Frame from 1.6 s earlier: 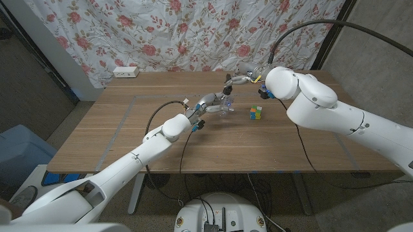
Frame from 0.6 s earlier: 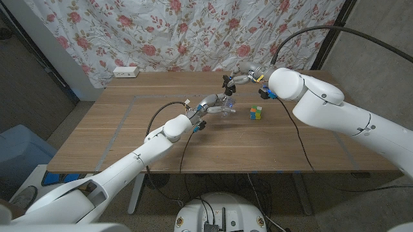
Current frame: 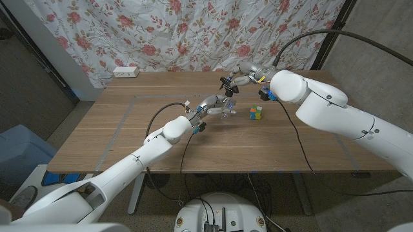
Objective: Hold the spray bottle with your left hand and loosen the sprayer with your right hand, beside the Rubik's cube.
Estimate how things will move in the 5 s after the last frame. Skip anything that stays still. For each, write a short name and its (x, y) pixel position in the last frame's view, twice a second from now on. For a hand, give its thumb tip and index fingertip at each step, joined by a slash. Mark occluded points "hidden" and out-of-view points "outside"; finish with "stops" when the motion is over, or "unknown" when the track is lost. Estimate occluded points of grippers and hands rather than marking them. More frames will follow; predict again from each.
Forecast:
right robot hand: (230, 86)/(228, 79) (231, 86)/(227, 80) (233, 86)/(225, 81) (232, 86)/(224, 82) (231, 85)/(223, 83) (232, 83)/(225, 80) (233, 78)/(228, 74) (234, 72)/(232, 68) (231, 70)/(235, 66) (227, 71)/(237, 66) (223, 73)/(235, 70)

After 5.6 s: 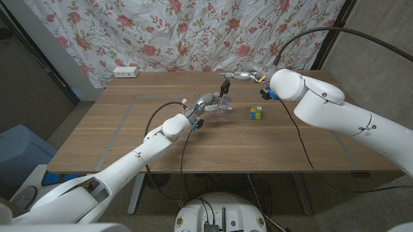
right robot hand: (219, 75)/(232, 73) (216, 78)/(229, 76) (215, 81)/(228, 79) (219, 84)/(227, 80) (224, 86)/(227, 81) (225, 87)/(228, 81) (228, 87)/(228, 80) (230, 87)/(228, 81) (232, 87)/(227, 83) stops

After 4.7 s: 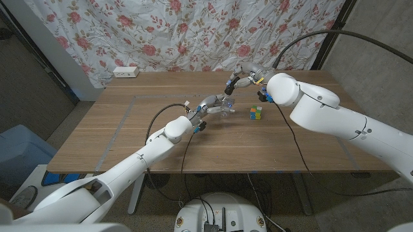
right robot hand: (234, 86)/(227, 84) (235, 86)/(227, 82) (233, 88)/(226, 80) (229, 89)/(226, 78) (227, 90)/(227, 75) (227, 89)/(228, 73) (227, 89)/(229, 73) (227, 90)/(229, 75) (228, 90)/(230, 77) (231, 92)/(231, 79) (232, 92)/(231, 81)

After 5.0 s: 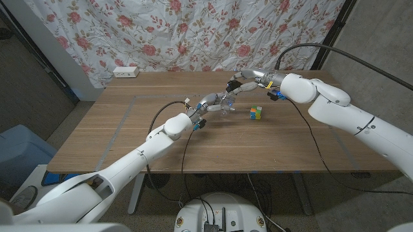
black trigger sprayer with dip tube: (233, 88) (233, 89) (234, 89) (234, 90) (234, 89) (235, 87) (237, 85) (239, 82) (240, 80) (240, 77) (241, 74)
right robot hand: (232, 92)/(231, 81) (232, 92)/(232, 81) (232, 93)/(232, 81) (232, 93)/(232, 81) (233, 92)/(233, 80) (235, 89)/(234, 78) (236, 87)/(236, 75) (238, 85)/(238, 73) (239, 82)/(238, 70) (239, 80)/(238, 68) (239, 77)/(239, 65)

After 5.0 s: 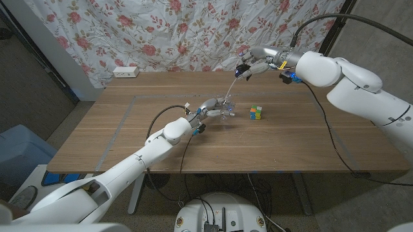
black trigger sprayer with dip tube: (241, 74) (243, 71) (245, 67) (249, 63) (253, 61) (258, 61) (261, 63) (263, 65) (265, 68) (267, 71) (268, 73)
right robot hand: (239, 77)/(239, 65) (241, 73)/(241, 62) (243, 70)/(244, 58) (248, 66)/(249, 53) (252, 64)/(255, 50) (256, 64)/(261, 50) (259, 65)/(265, 52) (261, 68)/(268, 55) (263, 70)/(270, 58) (264, 73)/(272, 61) (264, 75)/(273, 63)

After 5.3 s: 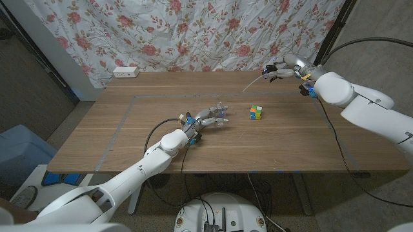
black trigger sprayer with dip tube: (268, 74) (268, 75) (269, 76) (269, 76) (270, 77) (272, 77) (274, 79) (276, 82) (276, 84) (274, 88) (273, 91)
left robot hand: (228, 121)/(227, 108) (228, 121)/(226, 106) (228, 122)/(224, 105) (226, 121)/(222, 104) (225, 118)/(221, 102) (222, 114)/(218, 99) (217, 110)/(214, 95) (211, 105)/(208, 91) (205, 99)/(202, 88) (200, 96)/(195, 87) (196, 94)/(191, 87)
right robot hand: (264, 76)/(273, 64) (264, 77)/(273, 65) (264, 78)/(274, 66) (265, 78)/(275, 66) (266, 79)/(275, 67) (268, 79)/(277, 68) (270, 80)/(278, 70) (271, 82)/(279, 73) (271, 85)/(279, 77) (270, 89)/(277, 81) (268, 92)/(276, 84)

